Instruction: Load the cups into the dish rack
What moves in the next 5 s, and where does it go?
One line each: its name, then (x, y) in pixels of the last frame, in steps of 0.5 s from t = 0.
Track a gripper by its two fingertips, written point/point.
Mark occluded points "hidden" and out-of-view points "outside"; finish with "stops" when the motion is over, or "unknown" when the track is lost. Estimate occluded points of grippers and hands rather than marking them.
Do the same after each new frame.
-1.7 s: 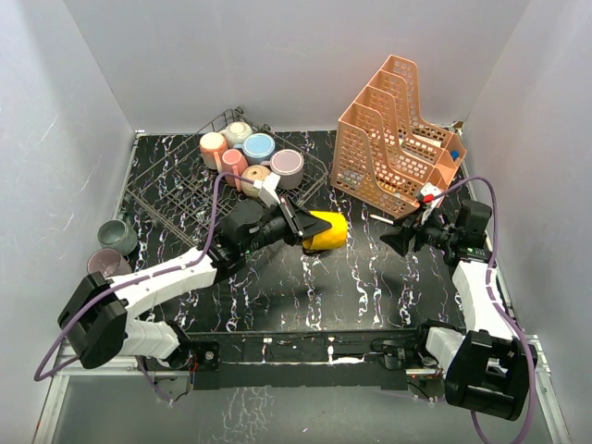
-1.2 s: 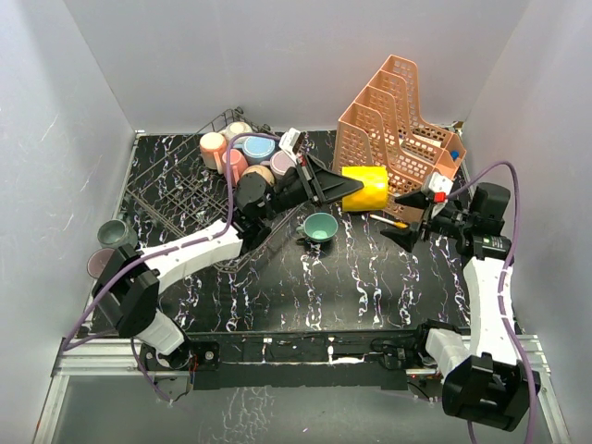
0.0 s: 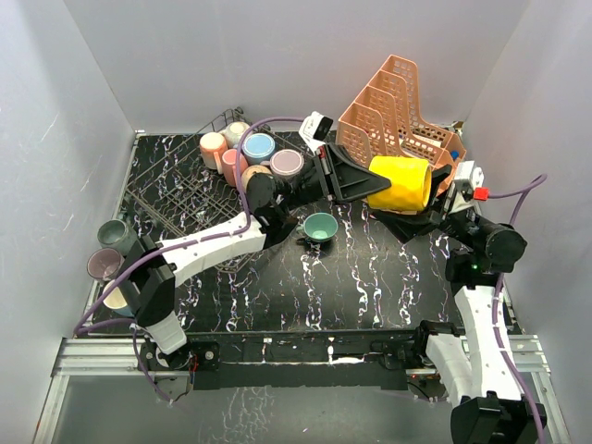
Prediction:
yellow mug: (399, 184) (403, 184) (402, 181) (399, 180) (398, 182) (395, 183) (391, 184) (385, 184) (377, 177) (344, 169) (270, 178)
robot's left gripper: (392, 180)/(391, 179) (398, 179)/(396, 179) (396, 178)/(395, 178) (394, 176)/(393, 176) (392, 178)/(391, 177) (389, 177)/(388, 177) (381, 181)/(376, 180) (326, 192)/(327, 192) (263, 218)/(282, 216) (214, 216)/(240, 216) (197, 209)/(222, 213)
robot's right gripper: (373, 208)/(385, 180) (374, 206)/(386, 180) (375, 209)/(386, 184) (374, 212)/(385, 187) (377, 203)/(383, 190) (379, 199)/(382, 192) (377, 201)/(379, 196) (373, 204)/(375, 200) (370, 198)/(371, 194) (346, 192)/(347, 188) (281, 197)/(282, 193)

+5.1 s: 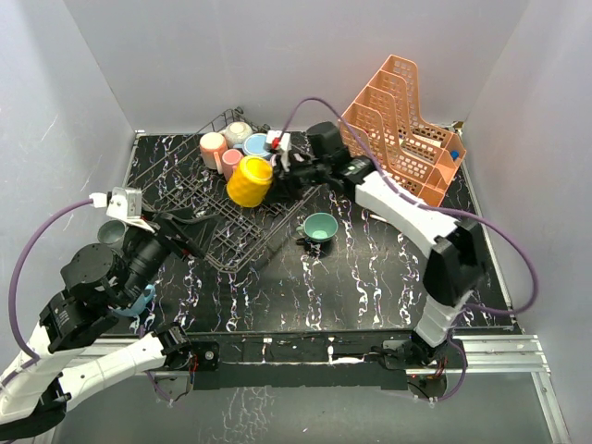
yellow mug: (250, 181) (214, 184) (195, 186) (194, 186) (193, 187) (191, 188) (192, 188) (192, 188) (192, 188) hidden (192, 188)
robot's left gripper: (196, 207)/(221, 213) (194, 213)/(218, 219) (197, 222)/(219, 227) (194, 228)/(215, 231) (194, 232)/(214, 233) (195, 234)/(212, 236) (203, 226)/(221, 231) (235, 223)/(266, 220) (225, 217)/(257, 208) (200, 209)/(222, 201) (196, 201)/(210, 195)
robot's right gripper: (265, 199)/(266, 196) (228, 201)/(229, 199) (198, 207)/(200, 204) (207, 202)/(209, 200) (203, 203)/(208, 198) (195, 208)/(207, 192) (245, 174)/(249, 151) (328, 238)/(330, 204) (352, 268)/(360, 240) (355, 265)/(364, 237) (356, 264)/(365, 236)

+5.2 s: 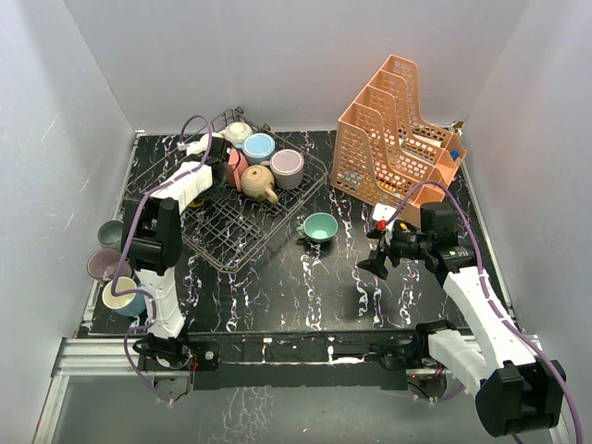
yellow mug: (192, 188) (192, 188) hidden hidden hidden hidden hidden (176, 176) stops
robot's left gripper: (195, 201)/(206, 196) (197, 198)/(199, 197) (188, 189)/(191, 187) (182, 181)/(185, 179) (182, 188)/(185, 187) (174, 190)/(192, 180) (180, 177)/(205, 162) (216, 196)/(235, 184) (215, 225)/(234, 213) (234, 233)/(250, 223) (280, 249)/(298, 245)

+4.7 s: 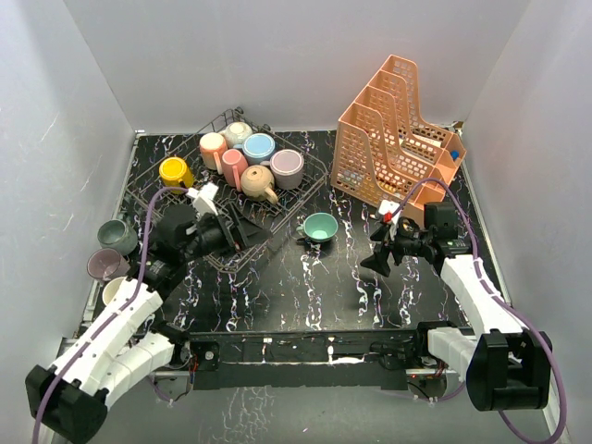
green patterned teacup: (319, 228) (319, 228) (319, 228) (319, 228) (320, 228) (331, 229) (352, 222) (364, 214) (367, 221) (367, 230) (368, 232)
robot's left gripper: (256, 242)/(272, 234) (285, 253)/(303, 249) (279, 253)/(296, 249) (275, 254)/(291, 249) (274, 254)/(290, 249) (277, 252)/(292, 247) (297, 246)/(302, 241) (329, 241)/(324, 241) (353, 244)/(349, 244) (370, 257)/(368, 258) (368, 258)/(365, 260)
robot's right gripper: (360, 262)/(370, 238) (356, 252)/(367, 232) (331, 230)/(345, 212) (327, 225)/(343, 213) (332, 223)/(336, 220) (339, 223)/(340, 221) (361, 198)/(363, 196) (376, 183)/(377, 180) (372, 197)/(374, 193) (373, 205)/(374, 200) (373, 207)/(375, 203)

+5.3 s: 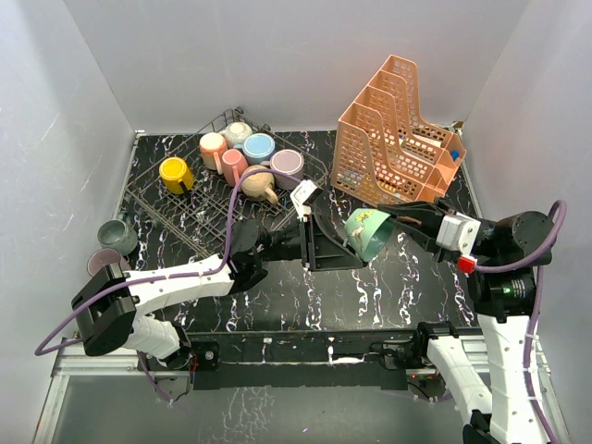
green patterned teacup: (369, 234) (368, 234) (350, 219) (297, 190) (253, 179) (225, 187) (214, 197) (207, 198) (204, 197) stops
robot's left gripper: (367, 260)/(363, 261) (364, 261)/(364, 261) (351, 246)/(350, 246) (301, 214)/(301, 213) (258, 193)/(260, 192) (229, 206)/(232, 205) (214, 214)/(216, 213) (207, 209)/(210, 208) (206, 209)/(208, 208) (200, 211)/(211, 208) (192, 195)/(208, 189)
robot's right gripper: (374, 210)/(376, 205) (375, 212)/(376, 208) (371, 225)/(380, 194) (365, 215)/(376, 184) (360, 245)/(368, 224) (361, 252)/(370, 232) (364, 248)/(374, 227) stops

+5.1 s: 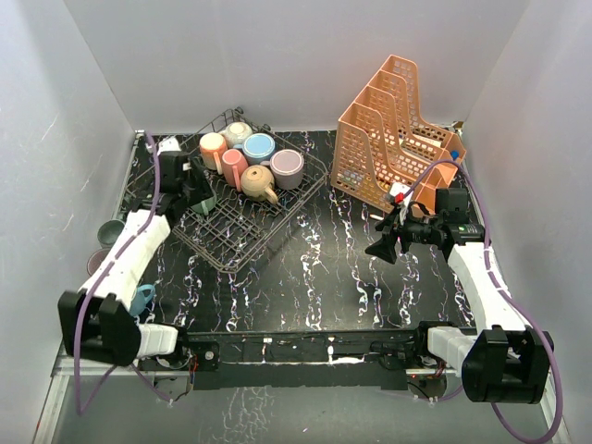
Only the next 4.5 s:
blue mug with cream interior: (127, 296) (127, 296) (127, 296) (127, 296) (127, 296) (131, 295) (132, 293) (139, 287) (152, 258) (166, 224)
robot's left gripper: (184, 197)/(204, 189) (159, 236)/(186, 214) (129, 272)/(155, 244) (121, 286)/(139, 256) (128, 289)/(139, 268) (130, 285)/(137, 271) (135, 280)/(137, 277) (142, 275)/(143, 273) (137, 247)/(138, 245) (162, 212)/(163, 211)

